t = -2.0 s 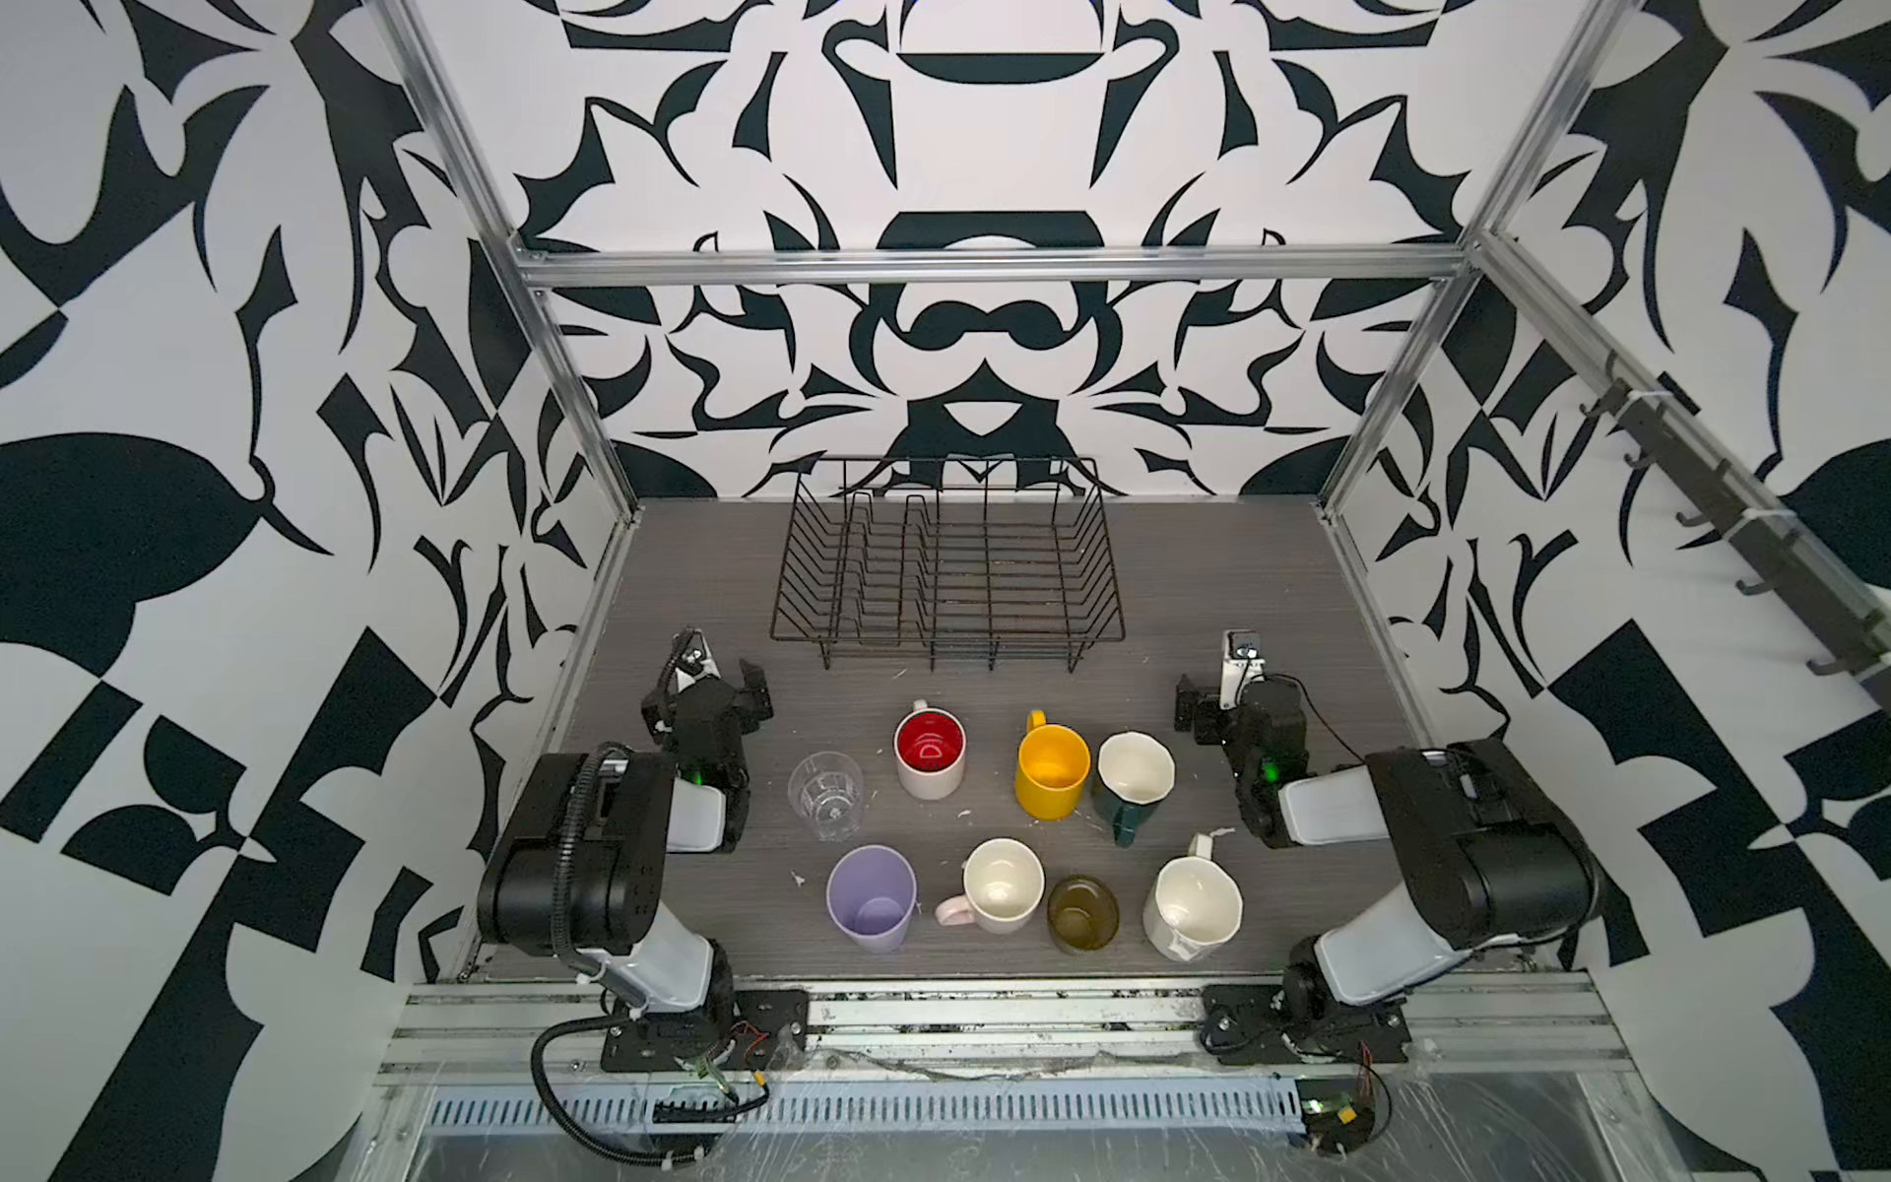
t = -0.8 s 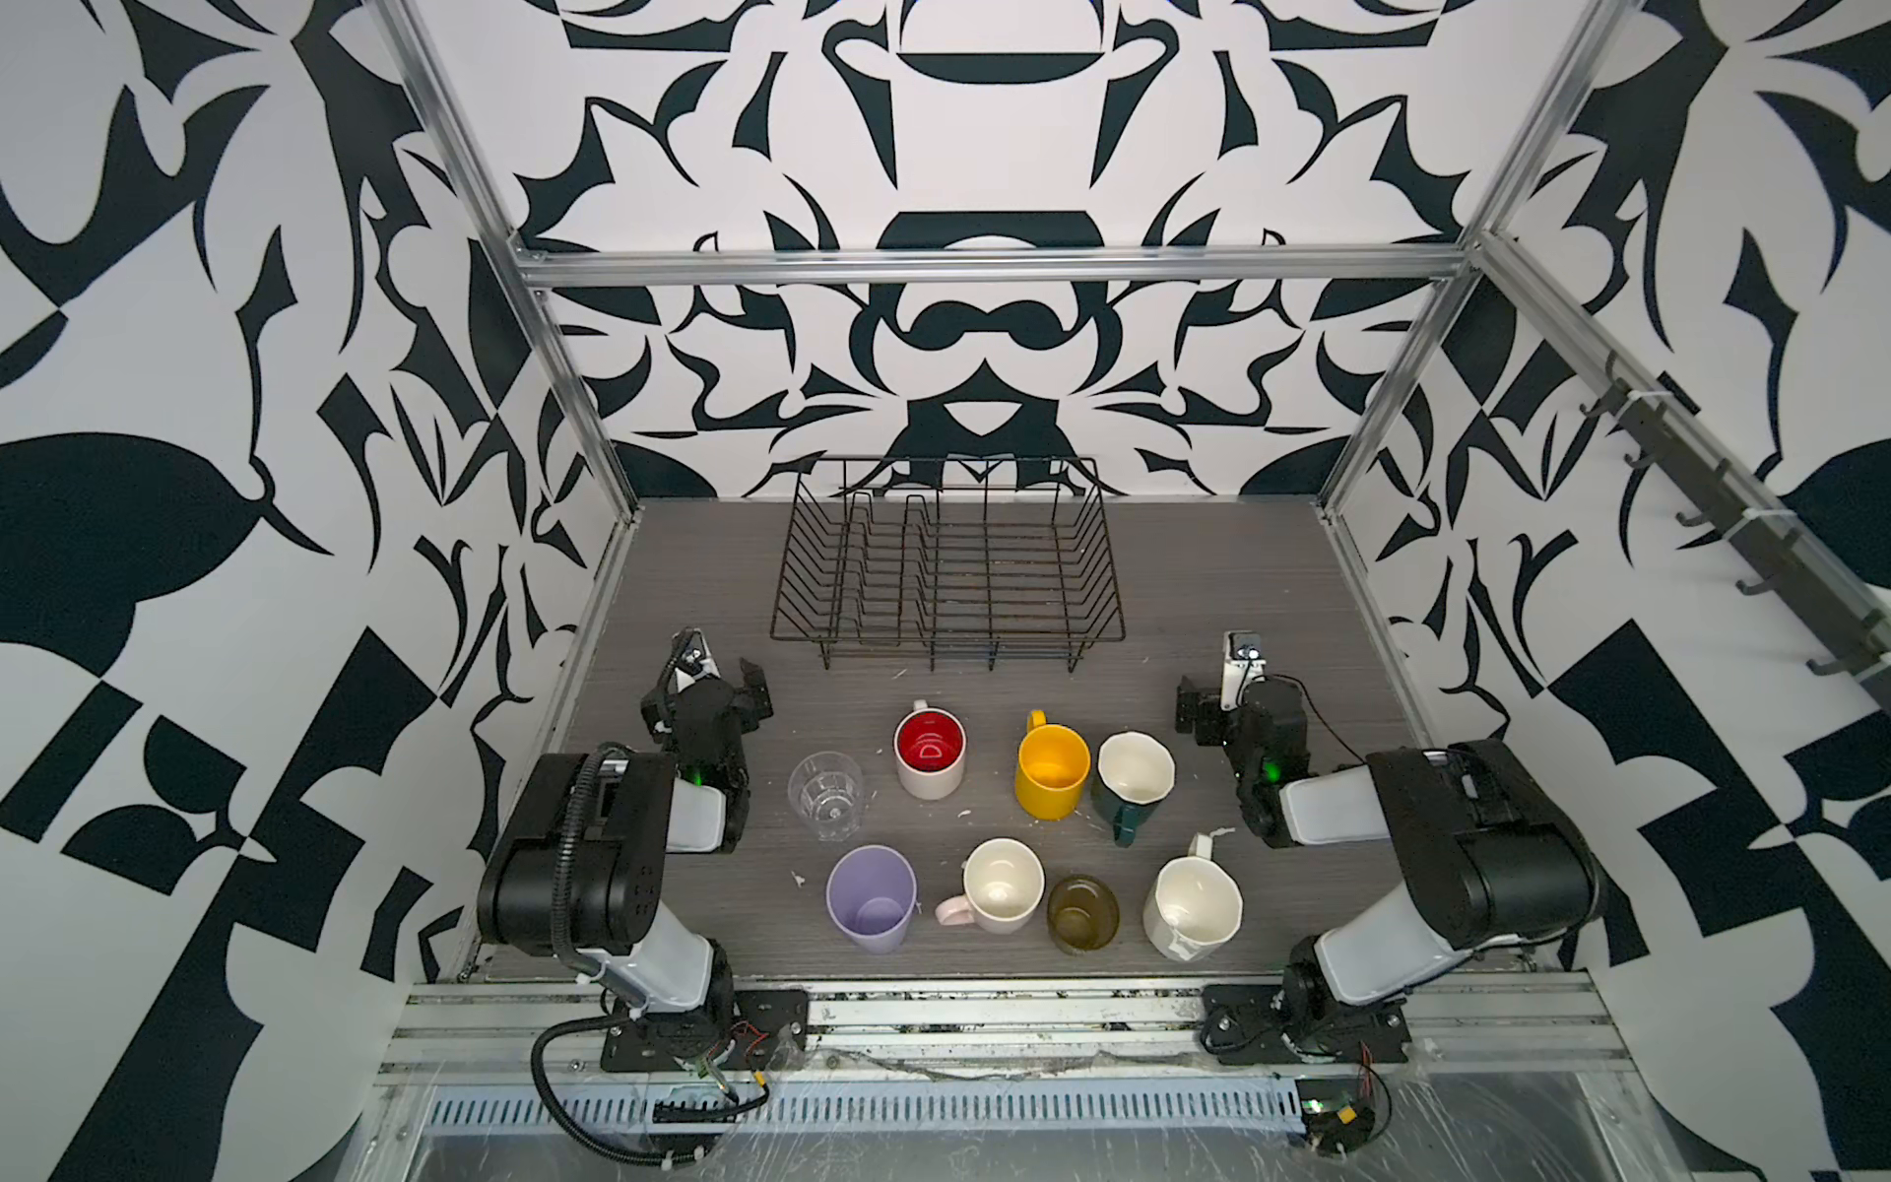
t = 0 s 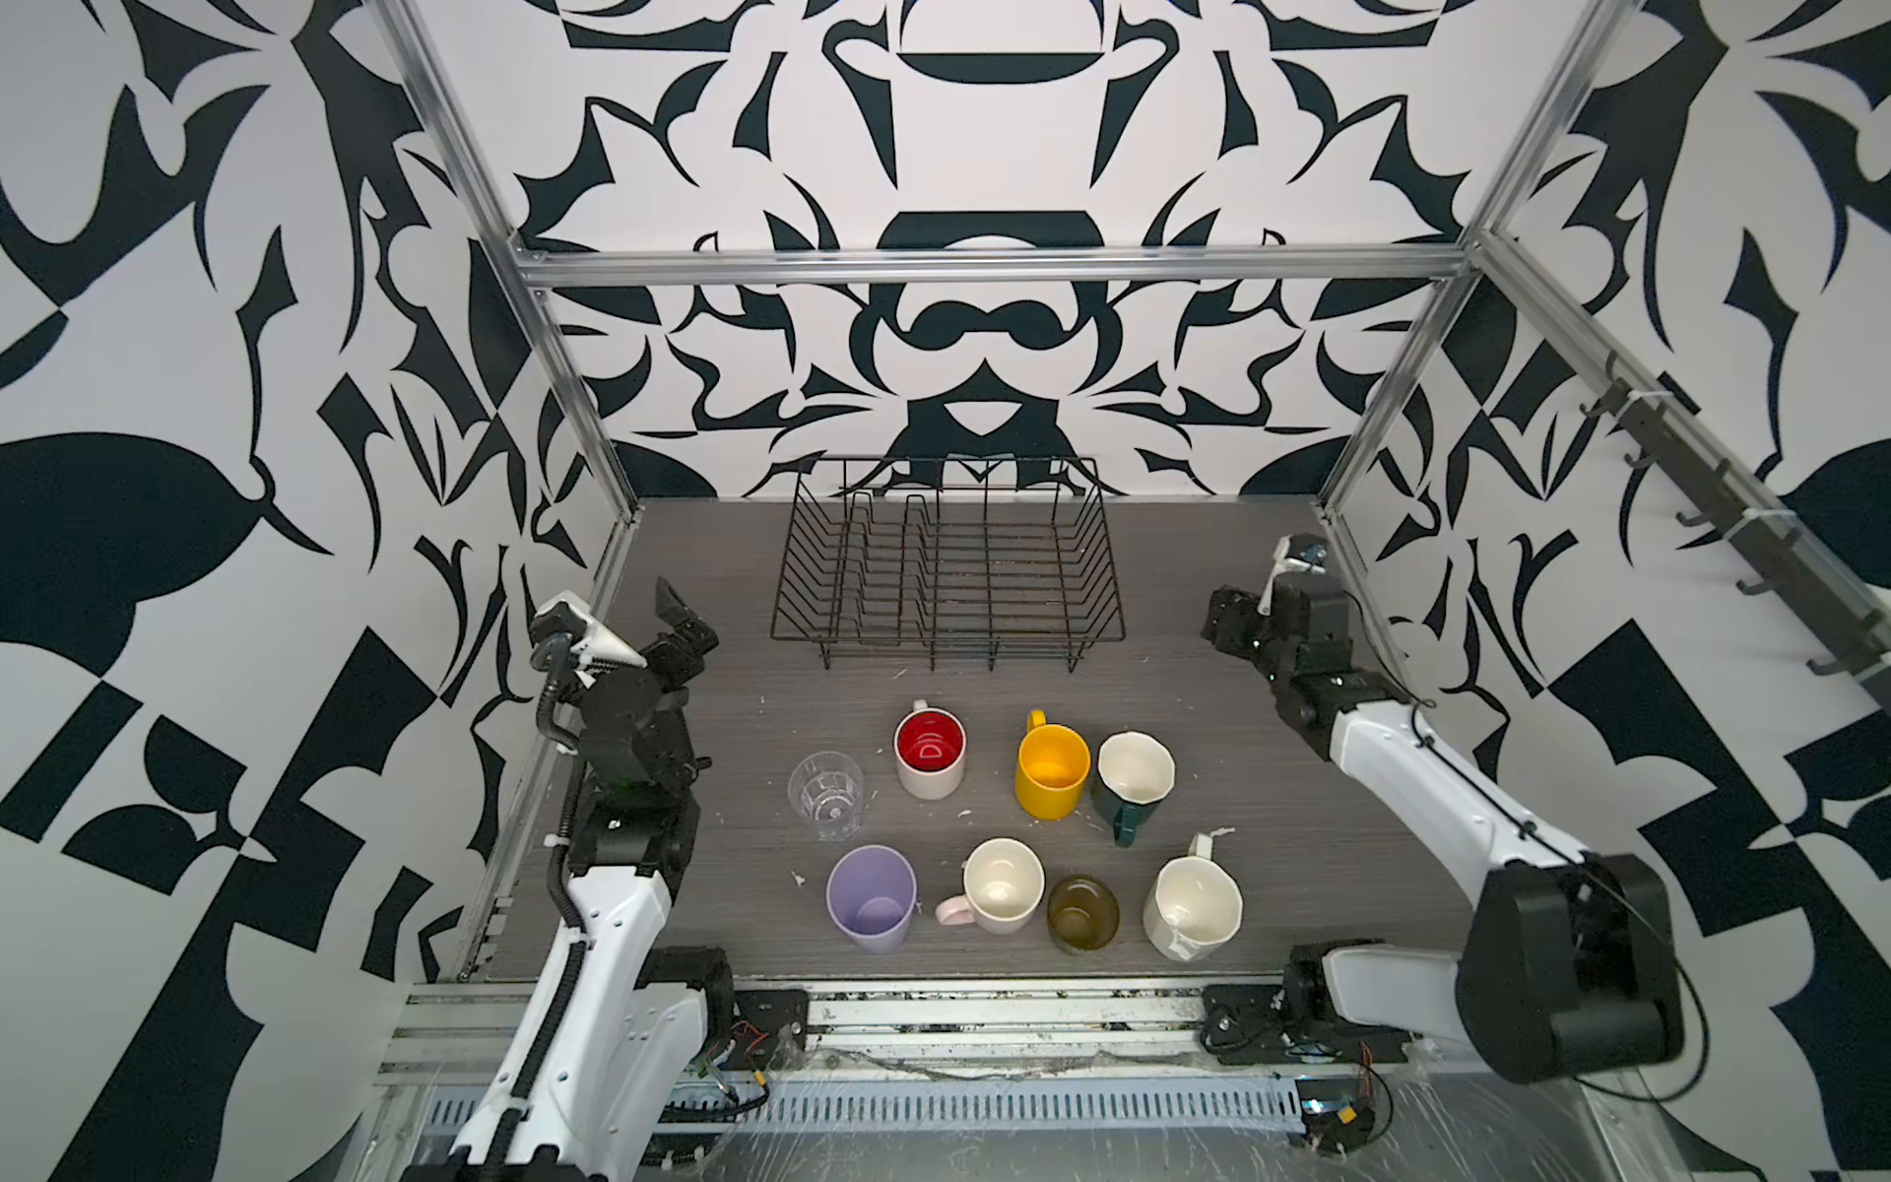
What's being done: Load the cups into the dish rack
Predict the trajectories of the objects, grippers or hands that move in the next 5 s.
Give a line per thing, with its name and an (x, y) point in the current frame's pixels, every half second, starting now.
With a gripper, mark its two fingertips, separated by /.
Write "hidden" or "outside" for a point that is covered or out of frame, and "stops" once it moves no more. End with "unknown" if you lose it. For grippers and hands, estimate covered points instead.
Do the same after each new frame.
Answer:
black wire dish rack: (949, 564) (949, 564) (951, 566) (962, 572) (980, 584) stops
left gripper: (612, 591)/(665, 582) (677, 606)/(697, 588) (682, 613)/(703, 598) (684, 615)/(705, 601) (688, 615)/(709, 606) (689, 615)/(709, 606) (689, 615)/(712, 611) (705, 622)/(740, 651) (712, 640)/(751, 685) (703, 644)/(744, 691) (724, 671)/(762, 715)
right gripper: (1209, 600)/(1241, 591) (1114, 582)/(1123, 553) (1110, 592)/(1115, 568) (1122, 595)/(1125, 581) (1142, 613)/(1145, 599) (1149, 615)/(1152, 600) (1163, 612)/(1172, 575) (1185, 628)/(1196, 592) (1115, 658)/(1123, 620) (984, 700)/(975, 662) (960, 745)/(940, 706)

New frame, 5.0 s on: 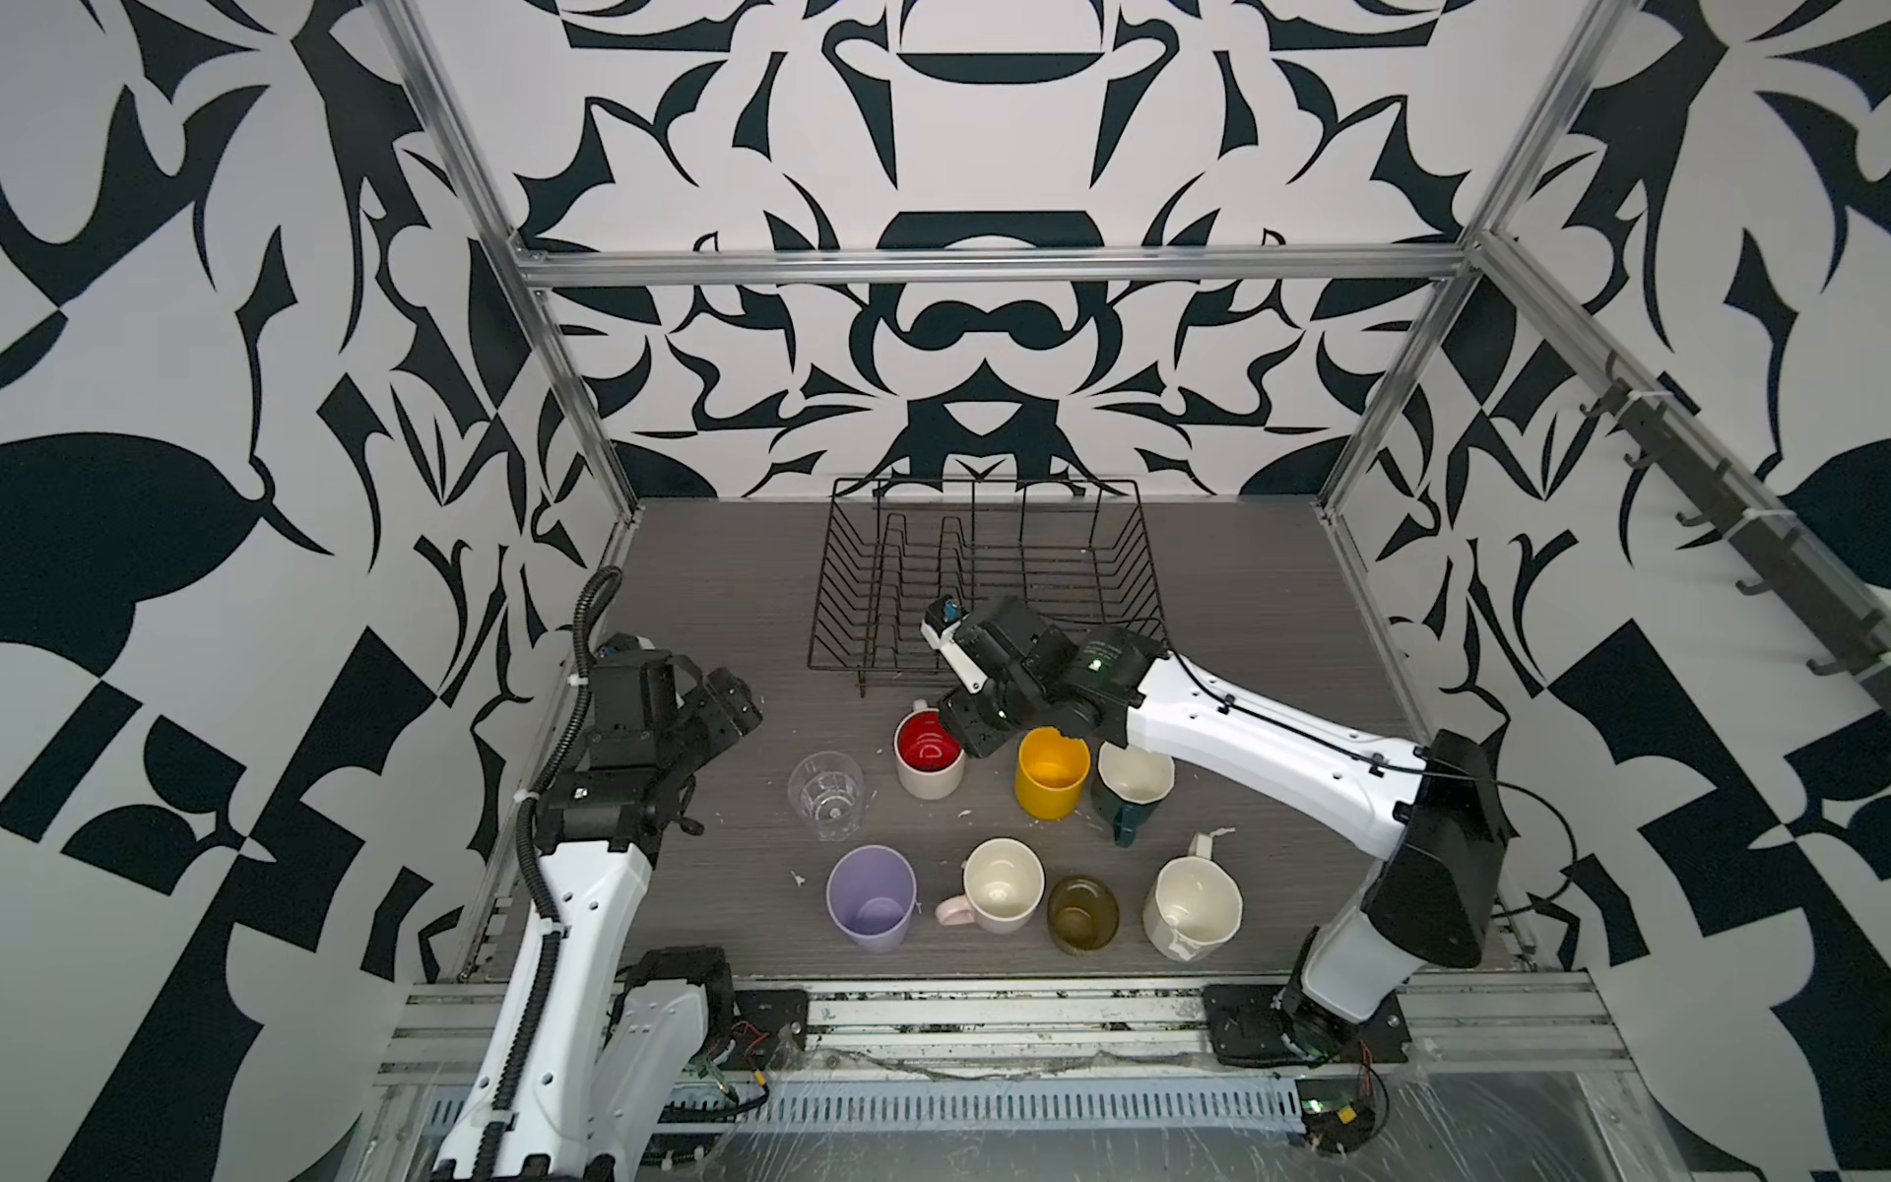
clear plastic cup: (827, 792) (827, 792) (827, 792) (827, 792) (819, 783) (805, 709) (861, 639) (901, 613) (925, 597) stops
left gripper: (724, 671)/(762, 715) (783, 733)/(813, 771) (790, 748)/(813, 779) (796, 764)/(813, 787) (794, 775)/(804, 787) (772, 721)/(781, 730) (825, 654)/(831, 665) (865, 626)/(869, 637) (889, 609)/(892, 621) stops
right gripper: (960, 745)/(940, 706) (978, 706)/(963, 668) (996, 697)/(981, 659) (1015, 688)/(1000, 650) (1019, 686)/(1004, 647) (1013, 670)/(996, 634) (1001, 640)/(985, 607) (977, 630)/(966, 603) (954, 615)/(949, 594) stops

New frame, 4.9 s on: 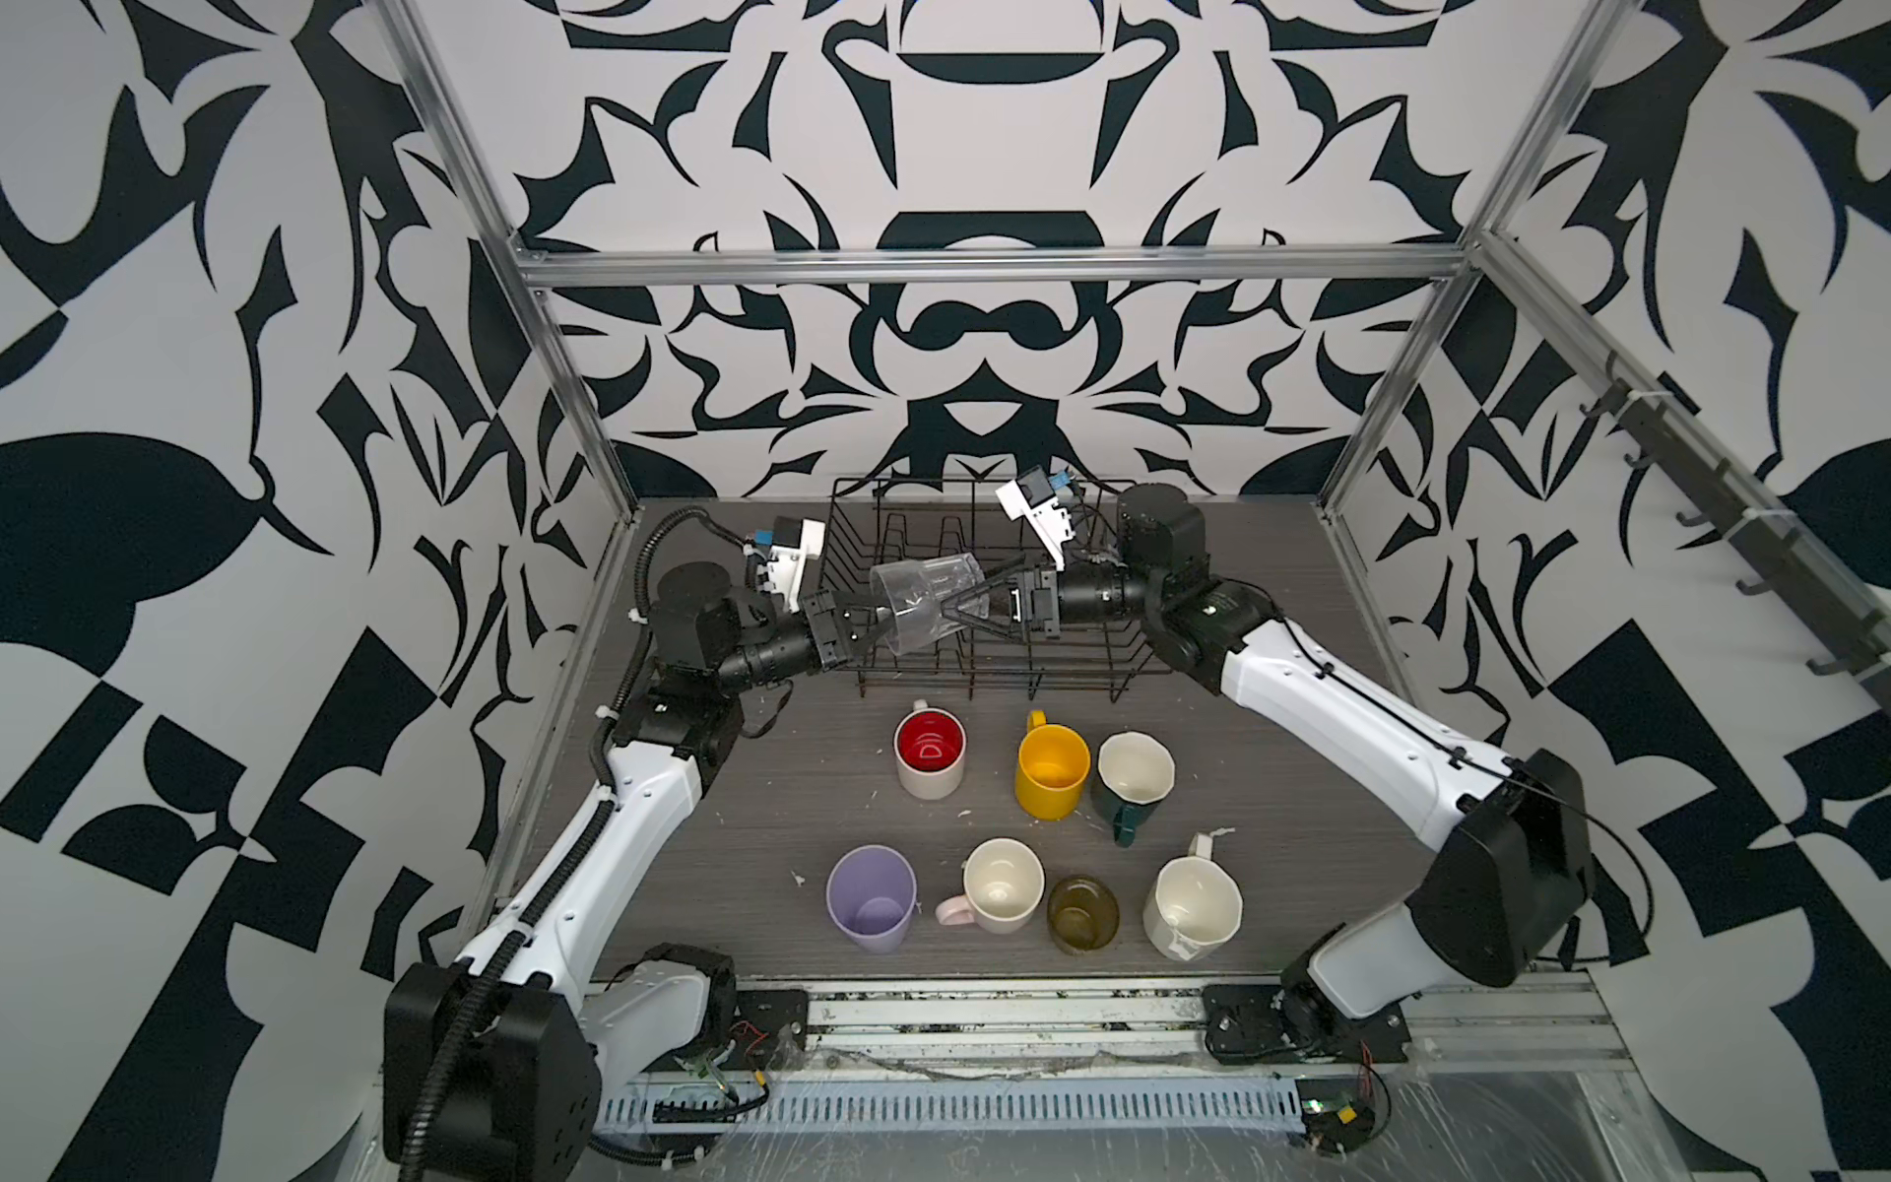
clear plastic cup: (928, 600) (942, 606) (954, 626) (957, 626) (955, 624) (954, 618) (954, 615) (957, 610) (970, 589) (1001, 528) (977, 505)
left gripper: (892, 612)/(895, 624) (904, 618)/(907, 629) (916, 638)/(916, 650) (916, 638)/(916, 650) (913, 636)/(913, 647) (913, 630)/(913, 642) (913, 625)/(913, 639) (914, 615)/(915, 647) (914, 607)/(907, 664) (821, 587)/(823, 613) (753, 594)/(763, 628)
right gripper: (942, 615)/(945, 597) (949, 650)/(957, 626) (963, 674)/(975, 647) (949, 674)/(963, 644) (943, 668)/(958, 636) (937, 661)/(954, 626) (933, 655)/(950, 619) (932, 646)/(951, 612) (944, 620)/(966, 589) (970, 553)/(996, 528) (954, 531)/(980, 509)

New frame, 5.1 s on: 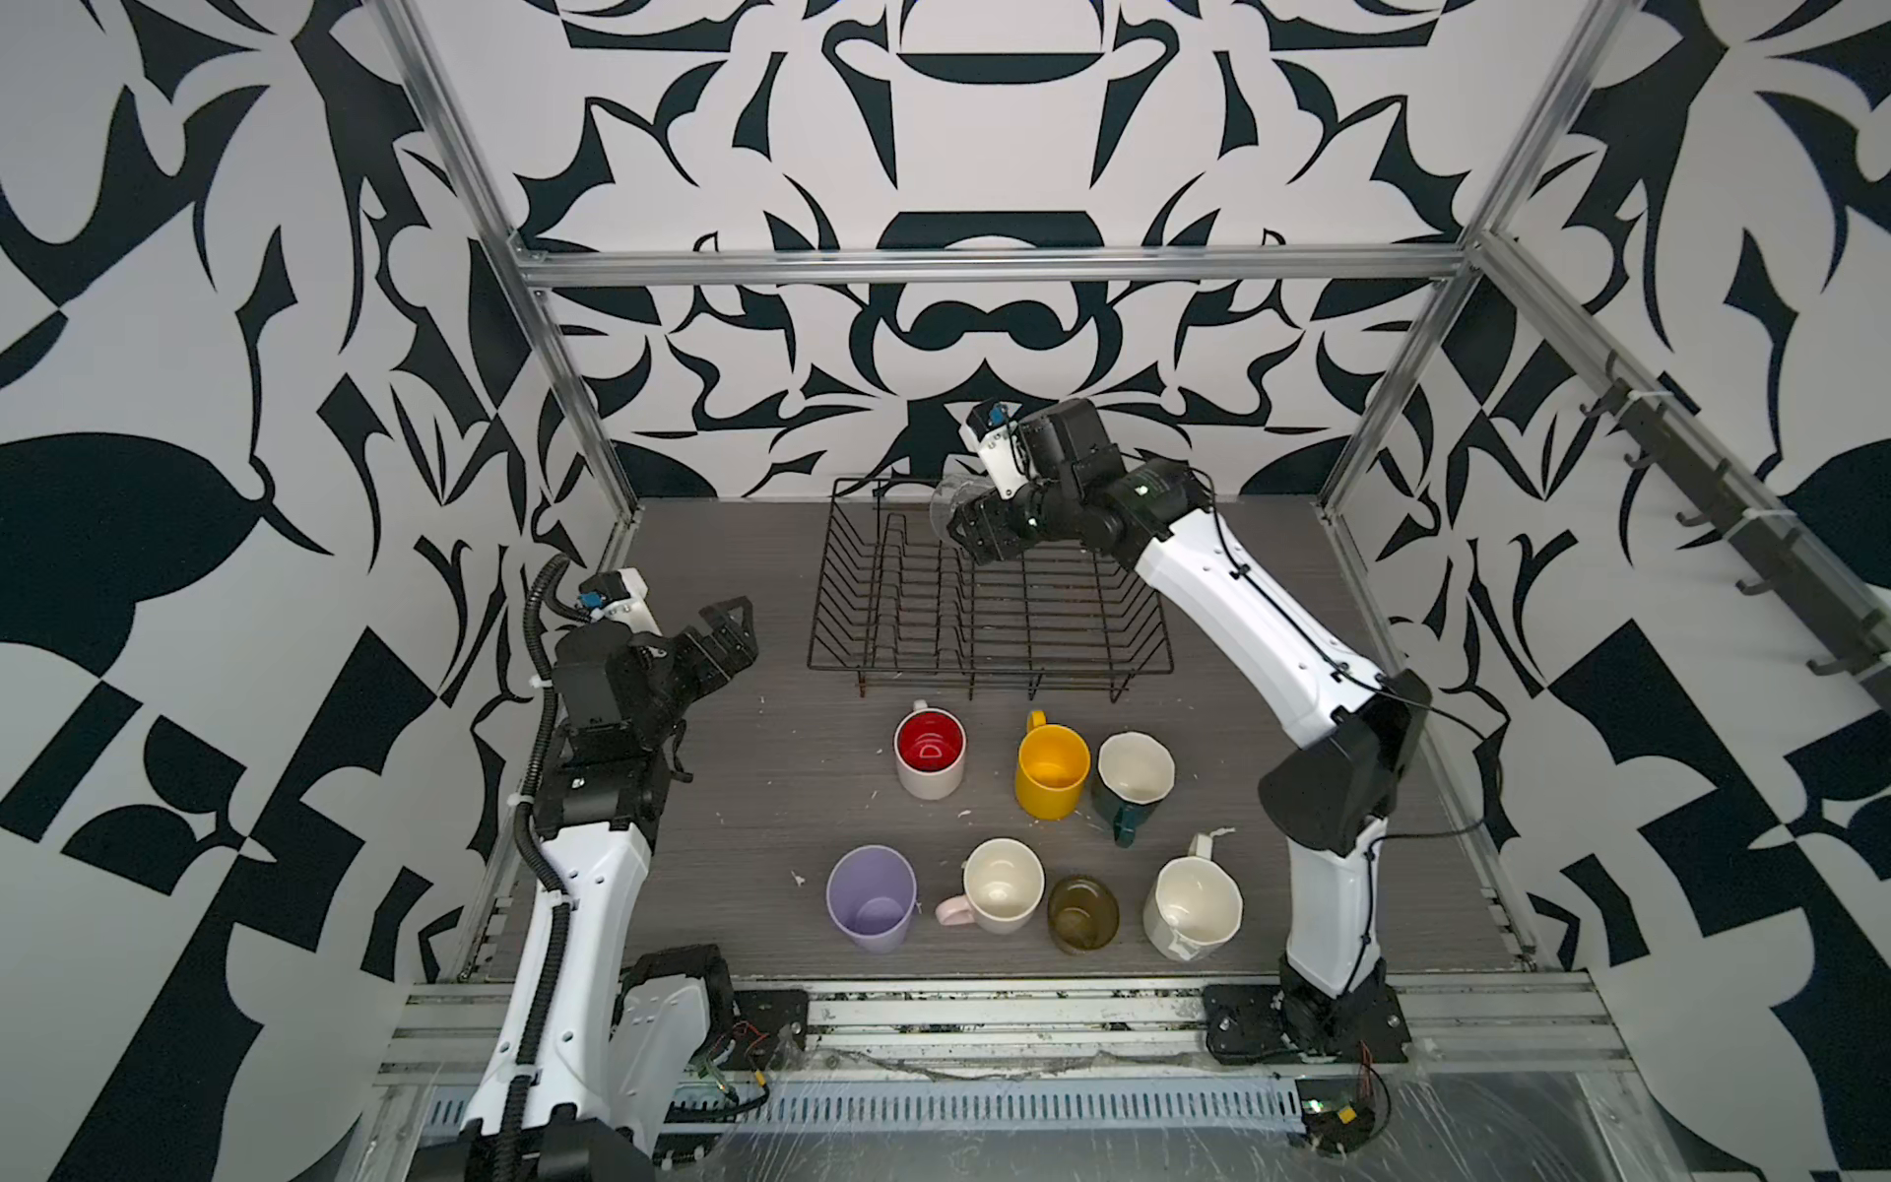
clear plastic cup: (969, 502) (961, 513) (958, 536) (954, 548) stops
left gripper: (742, 597)/(753, 635) (744, 597)/(756, 635) (749, 603)/(759, 642) (751, 603)/(760, 644) (753, 603)/(762, 644) (753, 603)/(762, 644) (756, 619)/(765, 658) (778, 656)/(796, 676) (769, 662)/(790, 682) (742, 647)/(768, 674) (733, 644)/(762, 671)
right gripper: (949, 529)/(975, 508) (940, 532)/(967, 514) (937, 551)/(965, 533) (933, 563)/(963, 545) (931, 567)/(963, 549) (920, 581)/(958, 552) (922, 560)/(955, 536) (969, 597)/(965, 562) (972, 699)/(955, 664) (949, 857)/(922, 821) (919, 901)/(892, 866)

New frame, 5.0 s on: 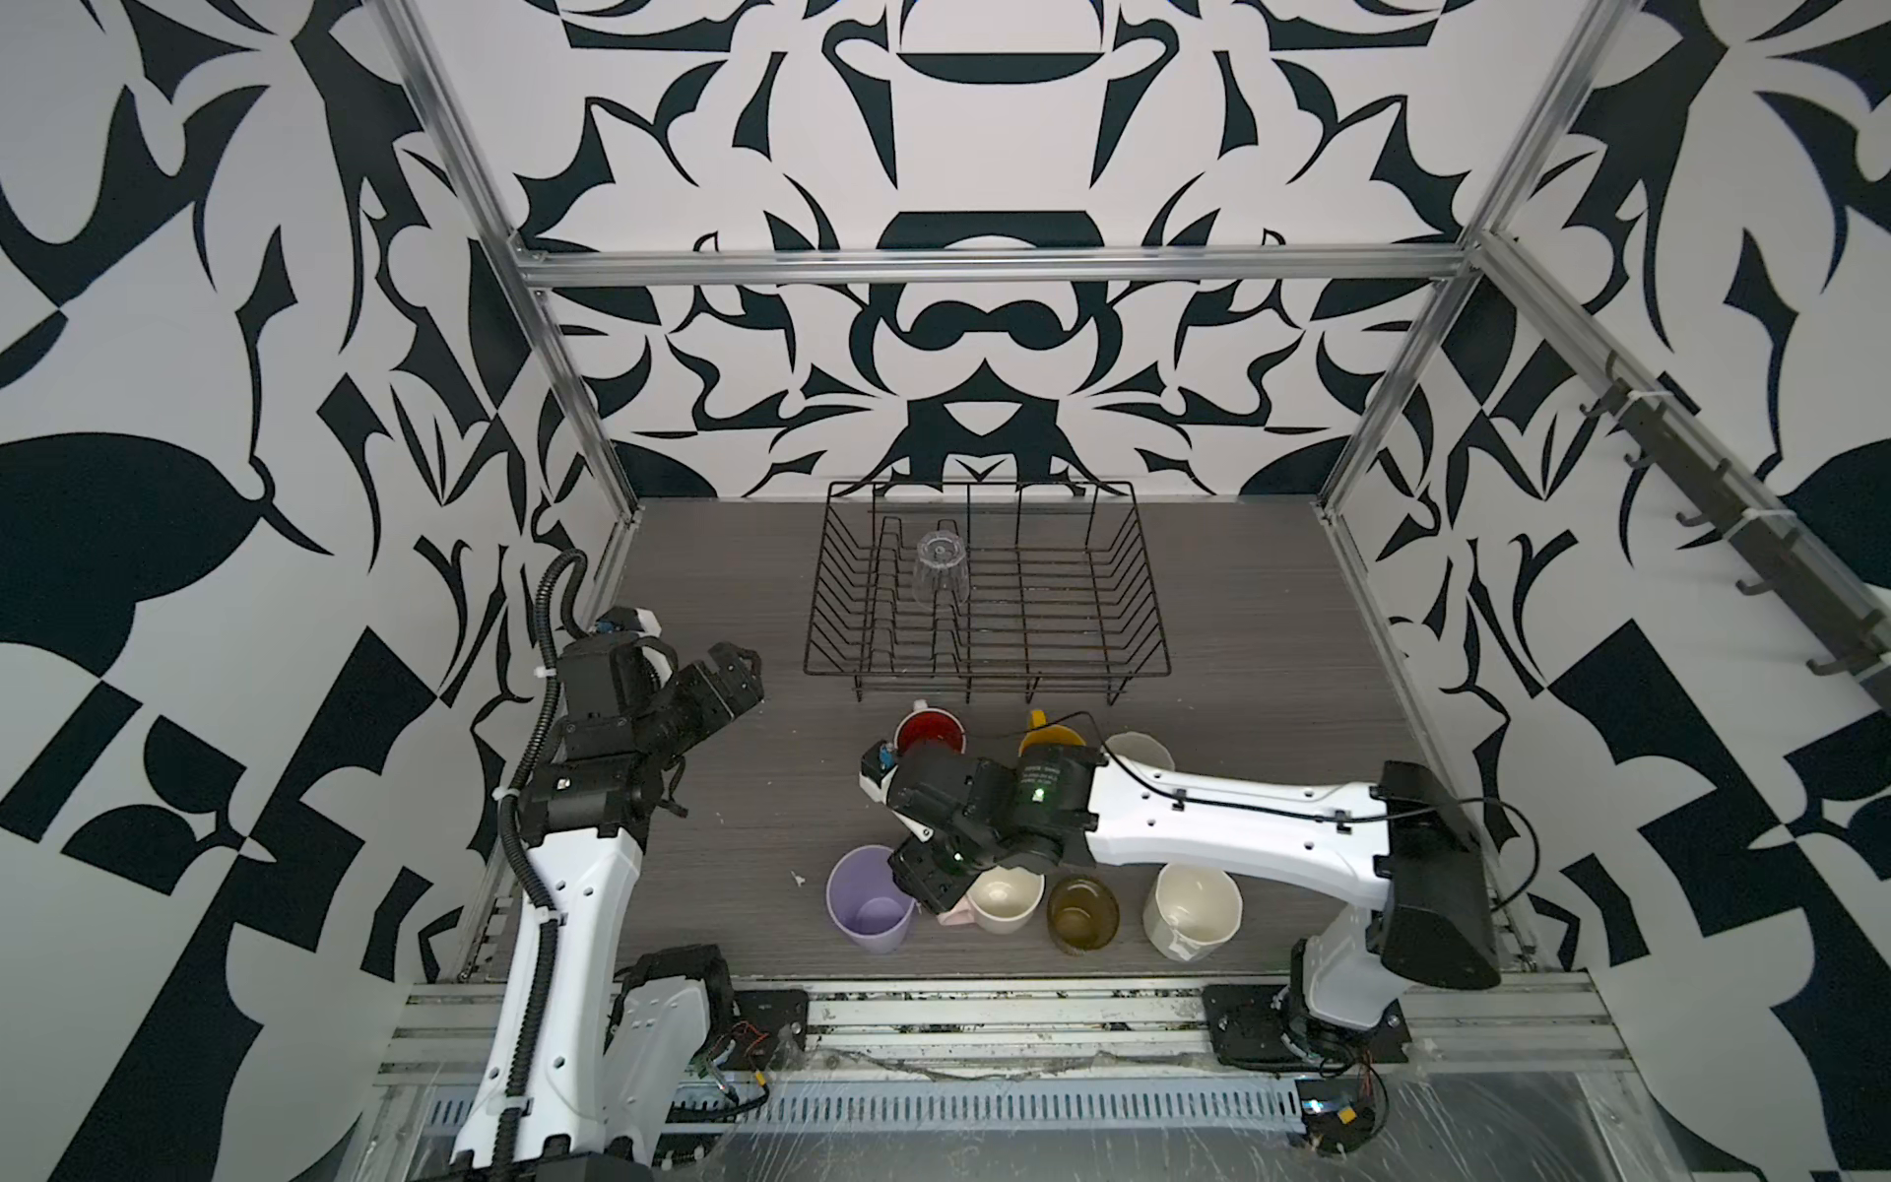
purple plastic cup: (872, 895) (872, 895) (880, 893) (938, 710) (975, 585) (937, 588) (907, 585) (875, 583) (854, 591) (846, 602) (844, 610)
left gripper: (733, 644)/(762, 671) (727, 644)/(756, 668) (710, 636)/(734, 651) (736, 615)/(774, 619) (786, 591)/(810, 618) (816, 582)/(830, 603) (821, 585)/(833, 612) stops
right gripper: (919, 901)/(892, 866) (901, 895)/(880, 872) (910, 879)/(894, 863) (980, 704)/(976, 689) (1028, 591)/(1028, 573) (999, 585)/(999, 570) (969, 579)/(969, 564) (940, 573)/(938, 558) (919, 576)/(916, 561) (912, 584)/(908, 564) (911, 592)/(904, 564)

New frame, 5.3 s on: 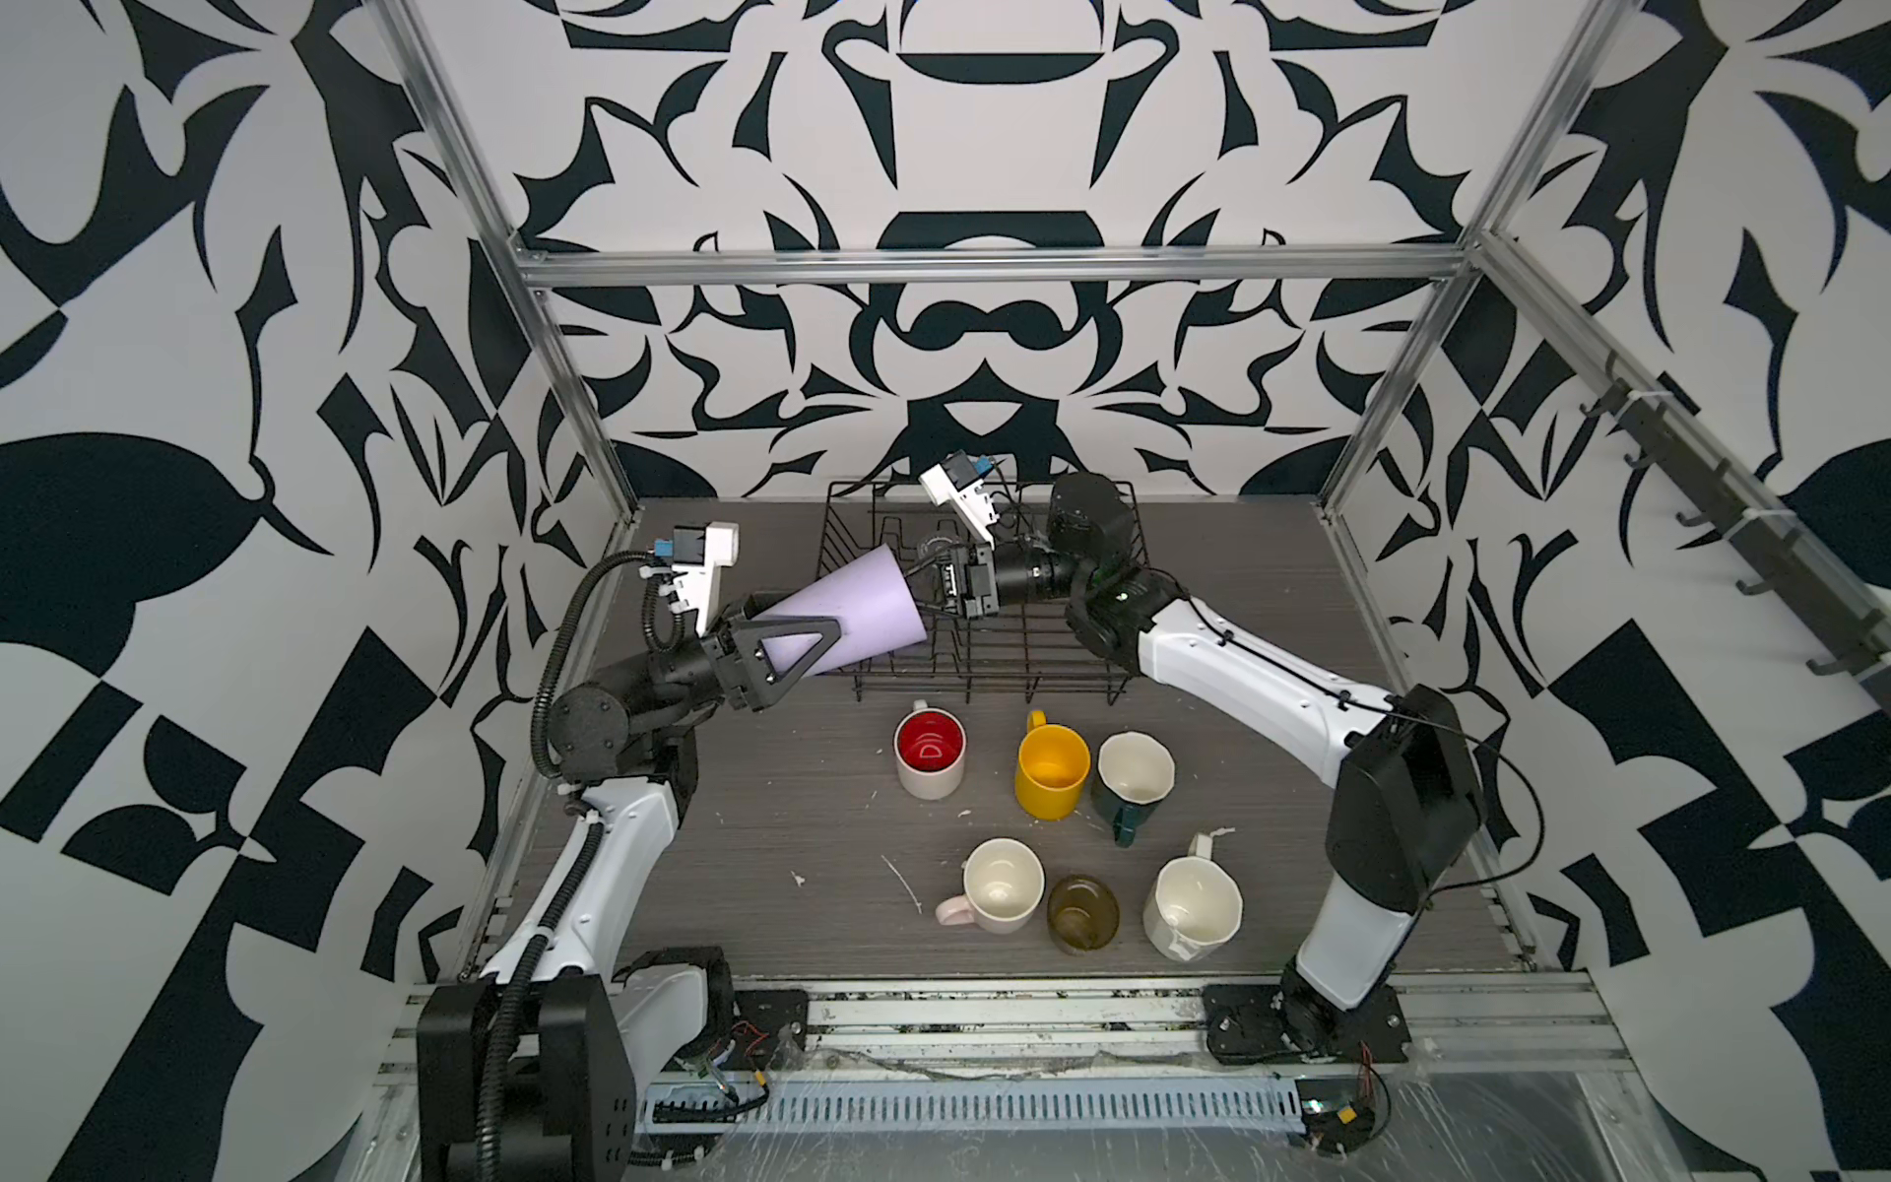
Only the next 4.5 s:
purple plastic cup: (842, 615) (840, 611) (836, 601) (833, 588) (854, 550) (856, 517) (866, 511) (879, 536) (878, 553) (880, 563)
left gripper: (813, 594)/(842, 624) (811, 592)/(838, 617) (811, 593)/(838, 618) (816, 585)/(842, 612) (836, 547)/(863, 570) (850, 504)/(870, 528) (871, 490)/(887, 518) (895, 512)/(900, 547) (889, 531)/(899, 567) (889, 542)/(903, 577)
right gripper: (910, 597)/(901, 564) (910, 595)/(899, 560) (909, 584)/(897, 554) (907, 573)/(895, 547) (960, 553)/(954, 532) (1051, 603)/(1035, 567) (1102, 641)/(1082, 596) (1110, 663)/(1087, 617) (1116, 675)/(1092, 628) (1117, 677)/(1093, 629)

